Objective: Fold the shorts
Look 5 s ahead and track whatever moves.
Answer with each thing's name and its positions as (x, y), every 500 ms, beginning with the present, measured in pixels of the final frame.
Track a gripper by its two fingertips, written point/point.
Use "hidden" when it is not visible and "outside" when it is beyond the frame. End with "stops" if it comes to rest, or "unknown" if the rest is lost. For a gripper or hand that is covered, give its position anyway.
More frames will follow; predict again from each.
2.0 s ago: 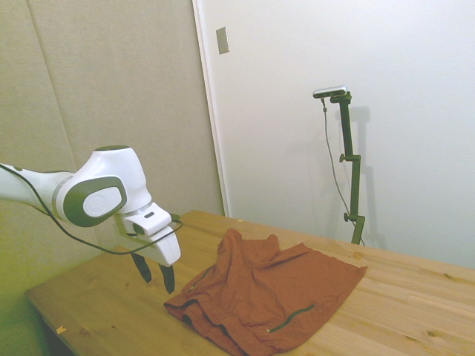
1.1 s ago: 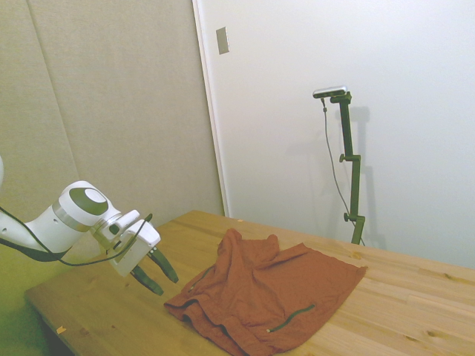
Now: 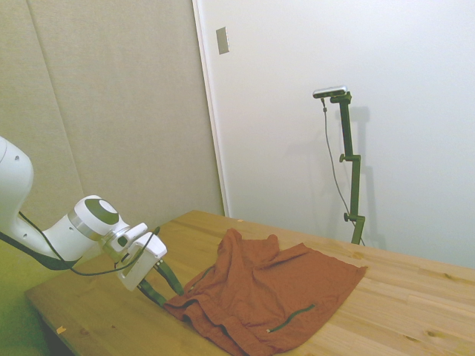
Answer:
rust-orange shorts: (264, 292) (264, 292) (265, 292) (265, 292) (264, 292) (269, 293) (276, 297) (279, 301) stops
gripper: (180, 292)/(167, 305) (187, 296)/(174, 309) (183, 303)/(175, 311) (178, 308)/(175, 311) (176, 307)/(176, 307) (185, 282)/(185, 282) (220, 291)/(220, 291) (259, 342)/(259, 342) outside outside/(281, 351) (229, 271)/(213, 273)

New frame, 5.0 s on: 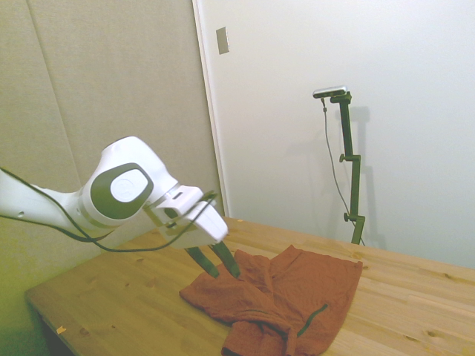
rust-orange shorts: (280, 300) (280, 300) (280, 300) (280, 300) (281, 300) (281, 300) (282, 300) (285, 299) (291, 300) (297, 300) (300, 300)
gripper: (229, 271)/(213, 273) (191, 270)/(172, 285) (189, 281)/(170, 295) (202, 279)/(184, 292) (208, 279)/(190, 291) (205, 283)/(194, 290) (202, 283)/(198, 285) (230, 255)/(230, 255) (272, 242)/(272, 242) (304, 233)/(304, 233) (331, 226)/(331, 226)

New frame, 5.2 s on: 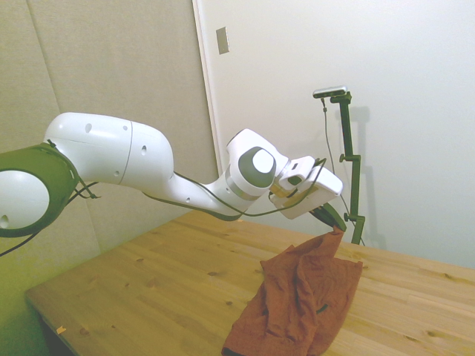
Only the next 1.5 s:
gripper: (345, 229)/(345, 229) (367, 233)/(367, 233) (372, 231)/(362, 233) (268, 236)/(253, 231)

